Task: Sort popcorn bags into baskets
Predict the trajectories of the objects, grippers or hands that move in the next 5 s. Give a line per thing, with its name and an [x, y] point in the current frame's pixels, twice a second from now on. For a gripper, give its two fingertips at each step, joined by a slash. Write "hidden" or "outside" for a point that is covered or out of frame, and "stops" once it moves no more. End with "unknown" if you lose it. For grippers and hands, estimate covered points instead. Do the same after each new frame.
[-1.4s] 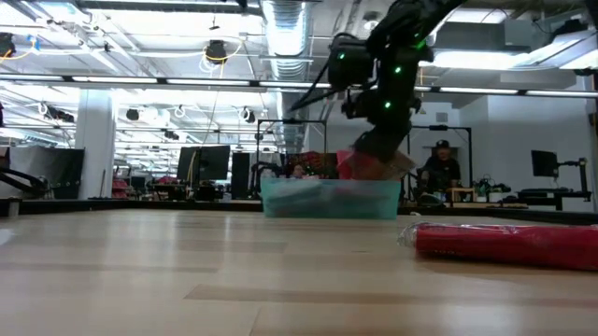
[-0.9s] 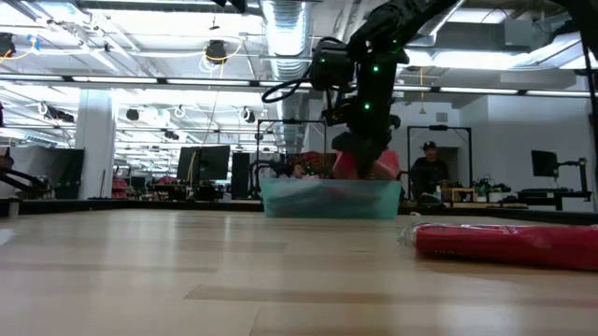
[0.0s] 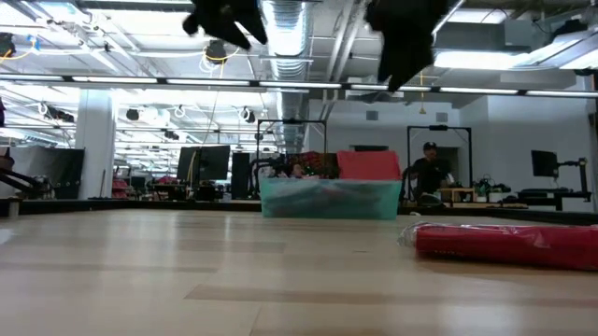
robot's left gripper: [252, 43]/[266, 38] [313, 117]/[327, 102] [329, 155]/[349, 136] [325, 155]/[342, 136] [324, 155]/[340, 137] [328, 152]/[344, 132] [360, 119]/[372, 99] [409, 141]/[410, 140] [435, 179]/[435, 179] [391, 221]/[391, 221] [364, 172]/[364, 172]
robot's right gripper: [376, 87]/[388, 97] [521, 44]/[516, 69] outside outside outside outside outside outside outside outside outside

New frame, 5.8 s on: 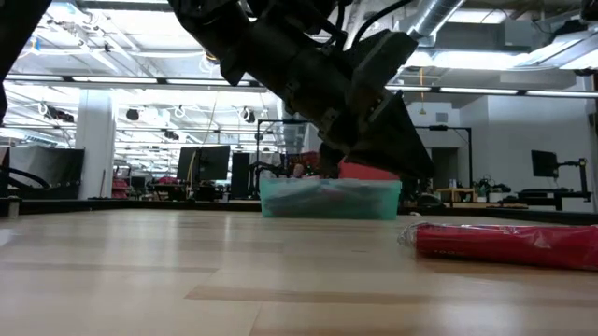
red popcorn bag: [512, 245] [512, 245] [512, 245] [512, 245] [501, 242] [449, 229] [417, 227] [397, 226] stops
robot's left gripper: [434, 168]/[434, 168] [431, 171]/[431, 171] [431, 172]/[431, 172] [451, 166]/[451, 166] [443, 216]/[443, 216] [354, 219]/[354, 219] [331, 221]/[331, 221] stops
robot's right gripper: outside outside outside outside outside outside/[583, 174] [480, 154]/[440, 149] [497, 213]/[439, 190] [472, 225]/[427, 200] [481, 229]/[430, 203] [461, 243]/[416, 215]

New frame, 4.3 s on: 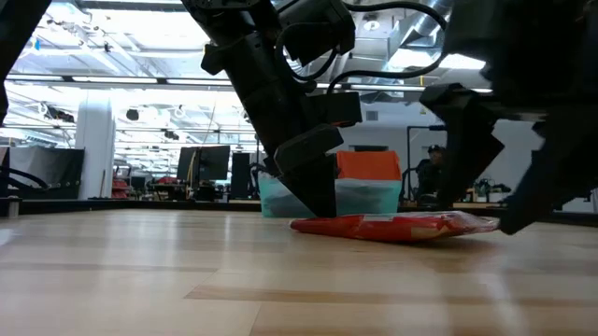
red popcorn bag: [396, 226] [396, 227] [396, 228] [365, 191] [326, 145] [317, 132] [329, 141] [338, 154] [336, 169] [339, 174] [340, 179]
robot's left gripper: [329, 222]/[329, 222] [330, 223]/[330, 223] [331, 223]/[331, 223] [341, 196]/[341, 196] [324, 10]/[324, 10] outside outside outside outside outside outside
robot's right gripper: [504, 233]/[443, 207] [455, 226]/[412, 201] [451, 257]/[413, 225] [439, 223]/[437, 222] [382, 122]/[382, 122] [315, 40]/[315, 40] [331, 71]/[332, 72] [352, 119]/[353, 120] [351, 141]/[355, 145] [350, 135]/[368, 148] [361, 71]/[374, 89]

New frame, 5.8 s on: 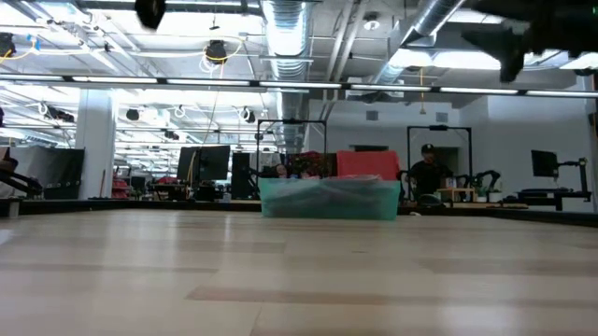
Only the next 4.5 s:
robot's left gripper: outside [176, 61]/[176, 61] [170, 93]/[170, 93] [168, 106]/[168, 106] [165, 120]/[165, 120] stops
robot's right gripper: [470, 4]/[460, 33] [467, 54]/[458, 80] [466, 61]/[457, 87] [462, 81]/[457, 104] stops

